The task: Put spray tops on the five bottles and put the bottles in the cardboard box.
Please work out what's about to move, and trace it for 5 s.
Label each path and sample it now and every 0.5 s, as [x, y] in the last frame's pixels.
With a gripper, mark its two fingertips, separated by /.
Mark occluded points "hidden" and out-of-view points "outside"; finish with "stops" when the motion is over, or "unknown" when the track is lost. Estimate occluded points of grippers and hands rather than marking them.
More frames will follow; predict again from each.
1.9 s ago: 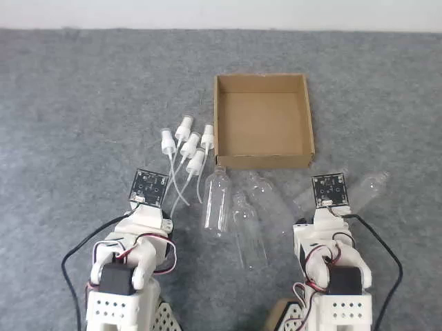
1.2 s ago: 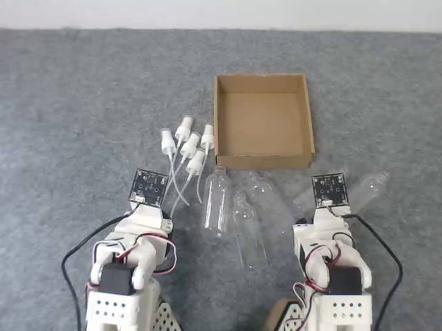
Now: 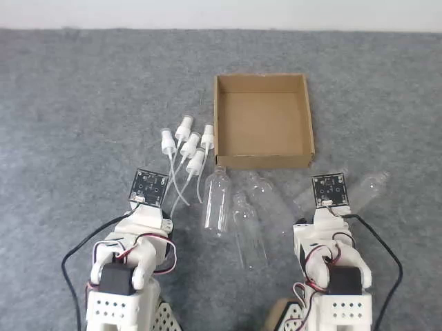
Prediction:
clear plastic bottle: [364, 194] [364, 194] hidden hidden [364, 194] [364, 194] hidden [388, 200] stops
left gripper: [152, 197]/[159, 199] [152, 197]/[159, 199] [152, 197]/[159, 199] [152, 197]/[159, 199] [152, 197]/[159, 199] [149, 197]/[156, 198] [135, 186]/[145, 188] [109, 161]/[127, 164] [122, 143]/[142, 145] [141, 134]/[162, 136] [149, 136]/[170, 137]
right gripper: [320, 203]/[327, 202] [340, 201]/[348, 201] [366, 191]/[375, 193] [381, 179]/[395, 186] [371, 177]/[397, 191] [366, 187]/[399, 197] [371, 197]/[403, 194] [374, 204]/[402, 194] stops

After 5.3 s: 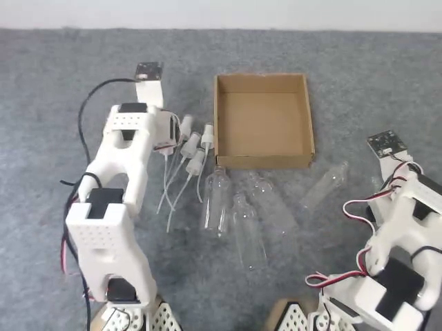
clear plastic bottle: [388, 200] [388, 200] [392, 202] hidden hidden hidden hidden [210, 177] [209, 178] [208, 180] [209, 182]
white spray top with tube: [166, 159] [158, 160] [152, 160] [148, 175] [147, 185] [148, 192] [137, 157] [123, 101] [140, 81] [169, 94] [161, 99]
left gripper: [149, 135]/[170, 137] [150, 136]/[166, 137] [150, 134]/[162, 136] [146, 148]/[158, 149] [145, 155]/[157, 157] [146, 161]/[157, 163] [129, 121]/[146, 121] [103, 67]/[127, 62] [116, 50]/[142, 43] [148, 63]/[173, 58] [141, 70]/[164, 63]
right gripper: [374, 207]/[401, 195] [374, 207]/[401, 195] [378, 208]/[406, 198] [382, 207]/[411, 201] [381, 198]/[410, 195] [379, 188]/[408, 185] [335, 147]/[368, 140] [229, 160]/[261, 140] [187, 182]/[217, 155] [188, 184]/[217, 158] [189, 186]/[218, 161]

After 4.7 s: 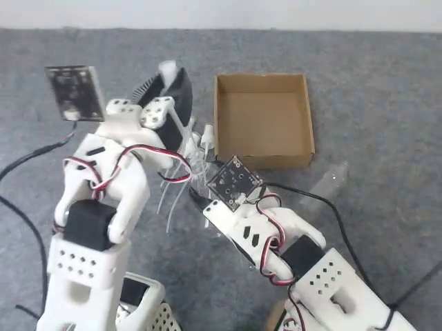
white spray top with tube: [178, 103] [150, 96] [134, 86] [146, 90] [154, 94] [149, 99] [150, 103] [163, 123] [193, 143] [202, 148] [204, 149]
left gripper: [160, 72]/[183, 67] [129, 68]/[152, 60] [106, 61]/[131, 51] [119, 64]/[145, 56] [128, 68]/[154, 61] [122, 73]/[148, 66] [125, 77]/[151, 70] [139, 98]/[162, 91] [175, 119]/[197, 118] [185, 122]/[212, 126] [175, 110]/[203, 116]
right gripper: [189, 185]/[218, 161] [190, 187]/[218, 161] [187, 190]/[216, 163] [185, 191]/[214, 164] [184, 192]/[212, 165] [184, 192]/[212, 165] [184, 192]/[212, 165] [186, 185]/[210, 157] [190, 175]/[212, 149] [191, 172]/[214, 148] [192, 171]/[215, 147]

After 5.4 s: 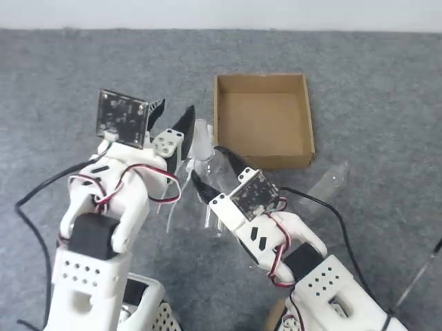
clear plastic bottle: [215, 176] [223, 170] [231, 166] [233, 155] [216, 124] [216, 134] [227, 122] [231, 103] [235, 89] [234, 92] [233, 95]
white spray top with tube: [205, 150] [212, 142] [222, 136] [226, 123] [211, 90] [214, 102] [238, 94] [240, 79] [241, 67] [240, 70] [239, 72]
left gripper: [164, 99]/[193, 105] [170, 110]/[197, 117] [157, 123]/[184, 128] [150, 138]/[181, 144] [178, 155]/[220, 173] [180, 153]/[221, 174] [173, 153]/[213, 165] [159, 146]/[181, 152] [148, 141]/[156, 142] stops
right gripper: [192, 170]/[215, 147] [199, 164]/[223, 142] [209, 159]/[234, 138] [213, 147]/[241, 128] [198, 119]/[229, 103] [200, 130]/[231, 118] [214, 109]/[246, 112] [219, 91]/[248, 91] [223, 78]/[249, 75] [222, 81]/[248, 78] [220, 85]/[247, 81]

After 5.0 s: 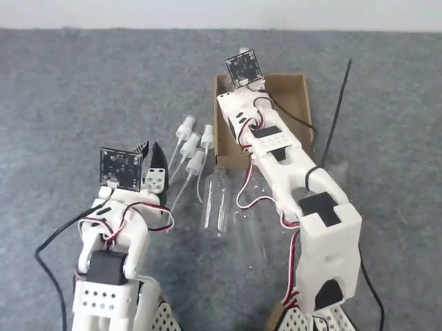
right gripper: [220, 85]/[247, 81] [220, 85]/[247, 81] [221, 83]/[249, 79] [221, 82]/[250, 79] [221, 83]/[256, 73] [221, 77]/[266, 59] [220, 61]/[265, 43] [227, 44]/[277, 26] [256, 79]/[306, 58] [282, 150]/[325, 134] [308, 174]/[347, 169]

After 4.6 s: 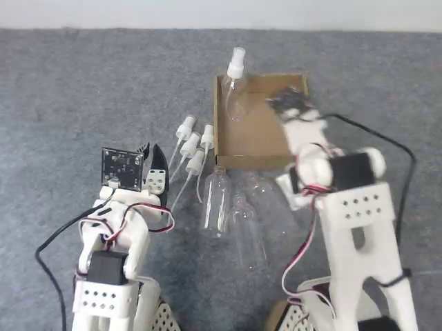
clear plastic bottle: hidden [324, 188] [340, 190] [357, 193] [363, 196] [362, 198] [362, 198] [362, 198] [362, 198] [377, 196] hidden
white spray top with tube: [179, 142] [179, 142] [179, 142] [179, 142] [179, 142] [177, 142] [170, 141] [163, 140] [160, 144] [152, 151] hidden
left gripper: [148, 143]/[156, 143] [148, 143]/[156, 143] [140, 136]/[151, 138] [131, 130]/[145, 132] [145, 118]/[161, 123] [166, 114]/[184, 121] [167, 119]/[186, 126] [163, 118]/[181, 125] [166, 122]/[179, 128] [157, 128]/[168, 132] [148, 160]/[159, 163]
right gripper: [287, 165]/[328, 152] [313, 177]/[352, 174] [329, 188]/[363, 180] [346, 200]/[374, 186] [354, 208]/[377, 190] [355, 210]/[376, 191] [355, 210]/[376, 191] [355, 210]/[376, 191] [356, 210]/[377, 191] [366, 207]/[392, 194] [368, 193]/[397, 187]

